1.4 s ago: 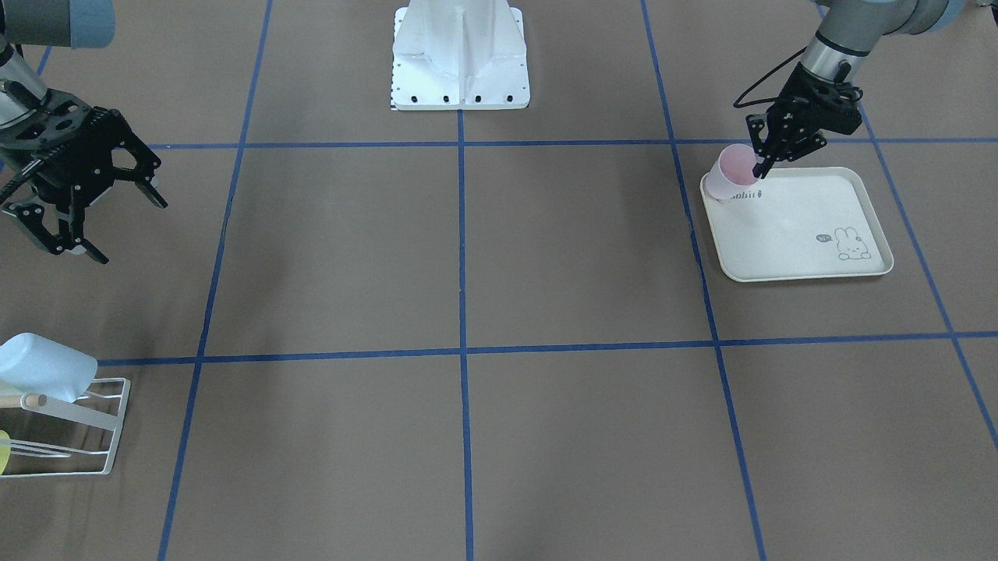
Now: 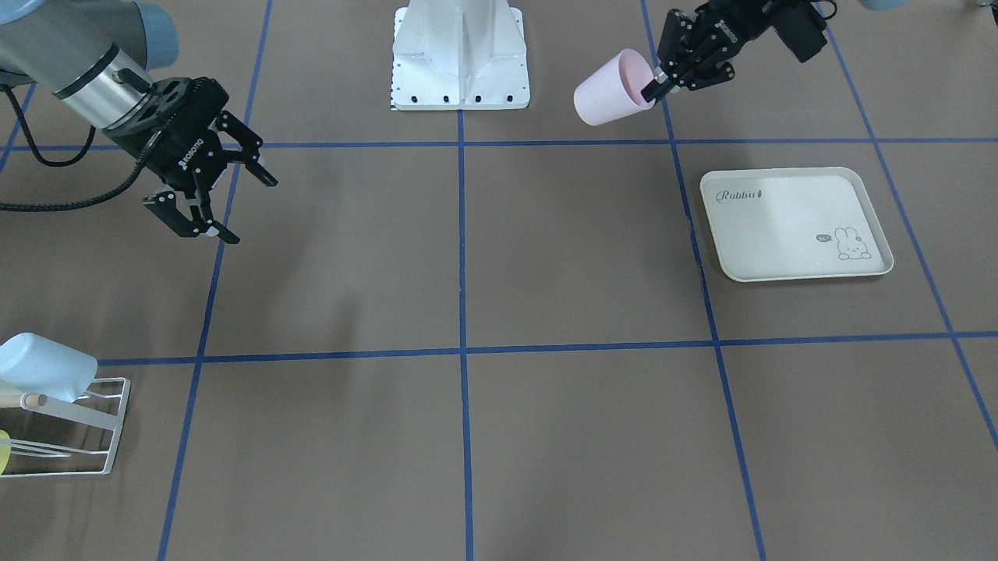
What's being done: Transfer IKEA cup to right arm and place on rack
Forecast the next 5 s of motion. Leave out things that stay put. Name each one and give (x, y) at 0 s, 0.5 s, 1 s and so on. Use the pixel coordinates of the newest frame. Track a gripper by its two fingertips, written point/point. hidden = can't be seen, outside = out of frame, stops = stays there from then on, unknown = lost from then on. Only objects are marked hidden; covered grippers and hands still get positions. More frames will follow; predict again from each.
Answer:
pink plastic cup: (613, 87) (565, 72) (517, 57) (487, 55) (476, 69) (473, 75) (471, 80) (469, 83) (469, 80) (469, 77) (451, 103)
robot's left gripper: (648, 101)/(647, 100) (568, 43)/(567, 41) (531, 55)/(530, 53) (523, 76)/(522, 75) (511, 88)/(510, 87) (507, 92)/(505, 90) (505, 99)/(504, 98) (504, 100)/(502, 99) (502, 99)/(501, 98) (502, 98)/(500, 96) (519, 105)/(493, 79)
robot's right gripper: (271, 186)/(237, 239) (364, 141)/(340, 192) (436, 98)/(419, 148) (456, 81)/(440, 129) (458, 76)/(443, 125) (459, 73)/(444, 122) (460, 70)/(444, 119) (460, 70)/(445, 118) (461, 72)/(447, 117) (463, 73)/(451, 109) (462, 73)/(451, 109)

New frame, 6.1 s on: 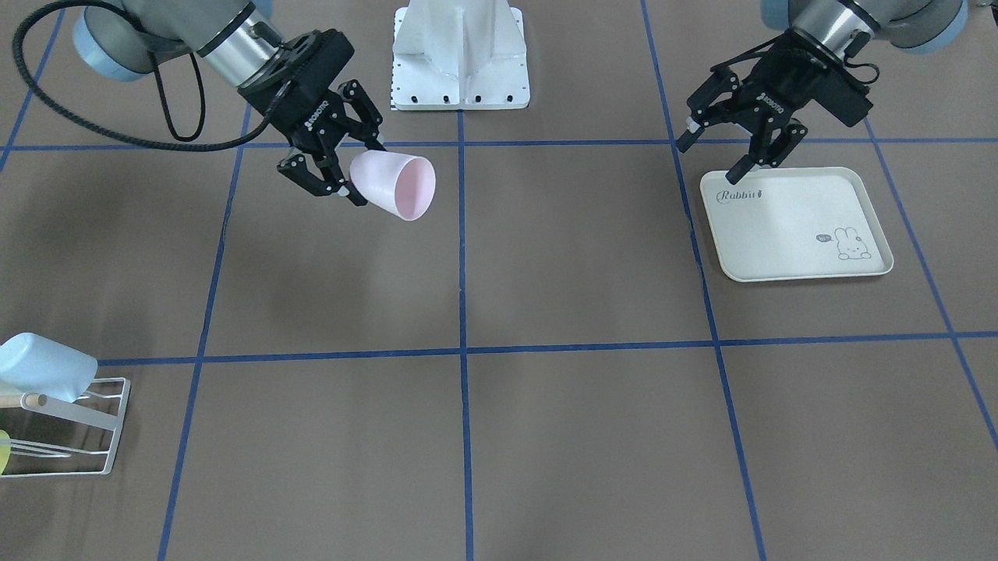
pink plastic cup: (393, 184) (270, 244) (186, 285) hidden hidden hidden hidden hidden hidden hidden (2, 449)
robot's left gripper: (727, 180)/(681, 150) (791, 178)/(740, 147) (837, 173)/(783, 142) stops
robot's right gripper: (387, 165)/(364, 201) (283, 220)/(250, 256) (144, 276)/(104, 315) outside outside outside outside outside outside outside outside

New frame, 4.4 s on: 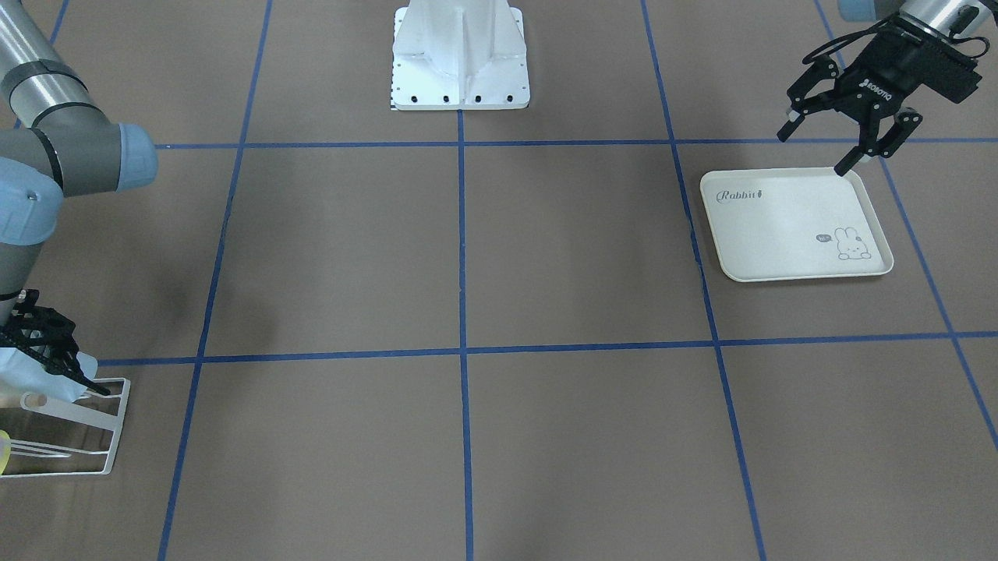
pink plastic cup: hidden (2, 449) (2, 450) (5, 452) (14, 452) (23, 452) stops
robot's left gripper: (835, 172)/(782, 141) (835, 173)/(782, 141) (835, 173)/(782, 142) (834, 174)/(781, 142) (833, 174)/(781, 142) (832, 172)/(779, 140) (834, 171)/(781, 139) (836, 171)/(783, 139) (868, 178)/(812, 149) (982, 182)/(916, 161) outside/(989, 152)

